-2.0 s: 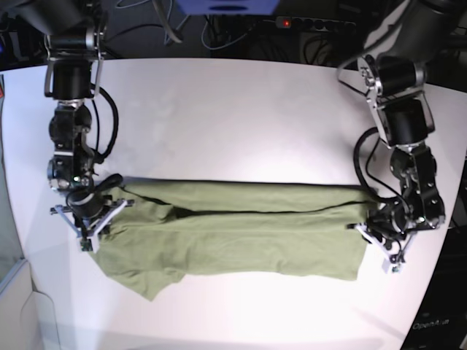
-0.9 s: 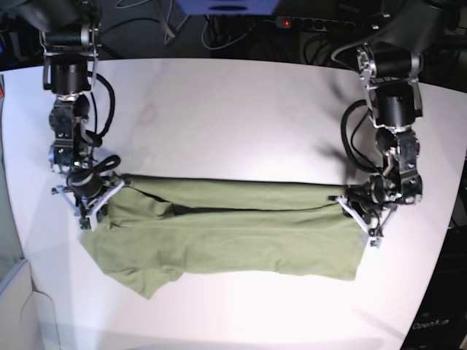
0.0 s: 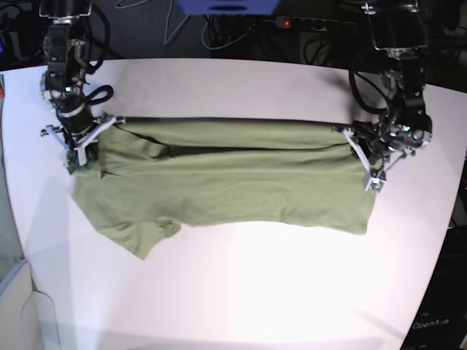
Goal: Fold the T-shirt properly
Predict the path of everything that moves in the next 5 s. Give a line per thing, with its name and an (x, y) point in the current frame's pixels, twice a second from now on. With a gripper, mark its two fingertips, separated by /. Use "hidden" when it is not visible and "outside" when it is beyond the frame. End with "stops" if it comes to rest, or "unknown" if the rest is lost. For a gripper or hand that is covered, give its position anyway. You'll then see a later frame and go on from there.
green T-shirt: (220, 176) (221, 148) (222, 135) (222, 133) (222, 133) (222, 133) (222, 133) (223, 134) (227, 140) (230, 144) (230, 144)
robot's left gripper: (359, 153)/(358, 153) (360, 120)/(358, 119) (369, 115)/(367, 114) (375, 128)/(373, 127) (388, 141)/(372, 136) (395, 171)/(379, 167) (393, 181)/(378, 177) (397, 180)/(381, 175) (397, 179)/(381, 175) (403, 199)/(382, 194) (399, 202)/(377, 198)
robot's right gripper: (96, 155)/(95, 156) (98, 117)/(97, 118) (97, 115)/(96, 115) (83, 121)/(67, 122) (74, 133)/(56, 134) (81, 180)/(63, 184) (132, 208)/(102, 223) (156, 206)/(126, 220) (154, 213)/(126, 224) (143, 216)/(141, 216) (142, 215)/(141, 215)

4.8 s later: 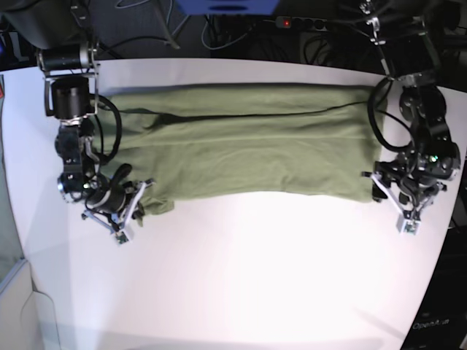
green T-shirt: (230, 144) (230, 144) (230, 144) (230, 144) (229, 146) (227, 146) (225, 140) (220, 128) (221, 122) stops
robot's left gripper: (401, 202)/(378, 197) (388, 197)/(367, 195) (377, 195)/(357, 195) (351, 194)/(350, 194) (359, 209)/(357, 208) (359, 196)/(358, 196) (361, 188)/(359, 188) (361, 175)/(359, 175) (373, 172)/(371, 171) (369, 166)/(368, 165) (369, 167)/(368, 167)
robot's right gripper: (142, 215)/(141, 215) (142, 215)/(141, 215) (142, 215)/(141, 215) (142, 215)/(141, 215) (135, 223)/(133, 224) (125, 216)/(123, 217) (110, 191)/(108, 192) (113, 158)/(111, 159) (113, 140)/(111, 141) (104, 141)/(102, 141) (111, 125)/(109, 125)

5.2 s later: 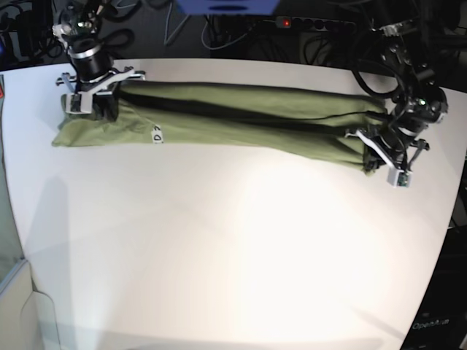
green T-shirt: (222, 120) (222, 120) (222, 120) (222, 120) (222, 120) (222, 120) (222, 120) (222, 119) (222, 118) (223, 115) (225, 111)
robot's left gripper: (369, 168)/(368, 167) (366, 165)/(364, 165) (388, 163)/(370, 159) (397, 166)/(379, 164) (383, 167)/(366, 166) (370, 172)/(353, 171) (370, 166)/(353, 165) (362, 166)/(360, 166) (367, 156)/(365, 156) (373, 142)/(371, 142) (381, 142)/(379, 142)
robot's right gripper: (113, 123)/(111, 123) (118, 116)/(95, 115) (91, 115)/(69, 111) (92, 115)/(69, 112) (92, 114)/(69, 111) (90, 115)/(67, 112) (90, 115)/(68, 112) (90, 115)/(68, 113) (90, 120)/(67, 117) (88, 124)/(66, 121) (88, 125)/(66, 122)

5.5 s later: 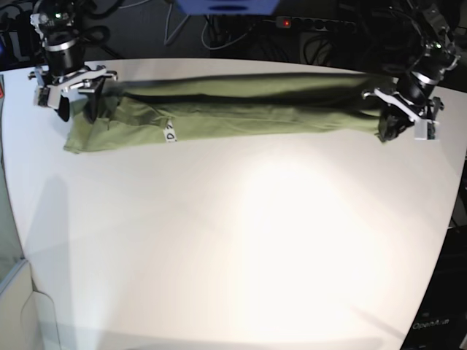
green T-shirt: (228, 108) (225, 108) (220, 116) (214, 124) (214, 129) (225, 126) (225, 125) (226, 127) (229, 128) (233, 123) (235, 118)
robot's left gripper: (383, 138)/(381, 137) (379, 134)/(377, 134) (371, 120)/(369, 119) (352, 141)/(350, 141) (345, 164)/(344, 163) (369, 169)/(367, 169) (378, 163)/(376, 163) (384, 185)/(382, 184) (384, 189)/(382, 189) (386, 152)/(384, 152) (384, 129)/(381, 128)
robot's right gripper: (91, 125)/(68, 122) (81, 122)/(80, 122) (81, 123)/(80, 122) (80, 130)/(79, 130) (75, 137)/(74, 137) stops

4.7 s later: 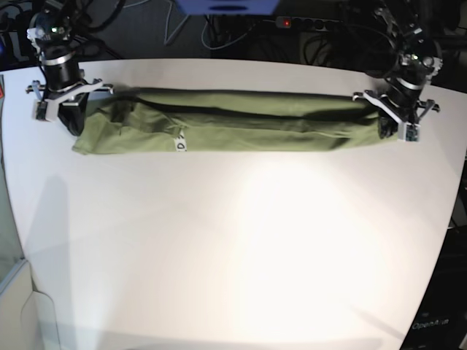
green T-shirt: (235, 121) (235, 118) (236, 119) (236, 121) (232, 128) (226, 136) (225, 136) (223, 136) (221, 137) (217, 140) (220, 137)
robot's left gripper: (383, 138)/(381, 137) (394, 129)/(373, 125) (391, 124)/(371, 120) (384, 125)/(364, 123) (378, 145)/(360, 143) (380, 149)/(362, 147) (394, 146)/(375, 146) (396, 147)/(374, 147) (391, 146)/(361, 148) (363, 153)/(351, 154) (364, 150)/(360, 150)
robot's right gripper: (78, 136)/(77, 136) (77, 140)/(76, 140) (77, 140)/(76, 140) (95, 130)/(94, 130) (88, 136)/(87, 136) (76, 142)/(75, 142) stops

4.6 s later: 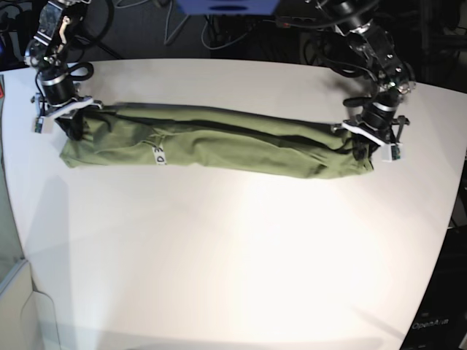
green T-shirt: (217, 140) (221, 136) (203, 144) (187, 143) (184, 143) (182, 144) (185, 146) (182, 144) (179, 144) stops
robot's left gripper: (356, 153)/(352, 154) (371, 154)/(367, 154) (337, 179)/(333, 178) (279, 174)/(276, 171) (236, 167)/(233, 164) (223, 169)/(220, 166) (243, 184)/(239, 182) (219, 172)/(215, 171) (213, 169)/(209, 168) (200, 170)/(181, 161) (200, 174)/(182, 167)

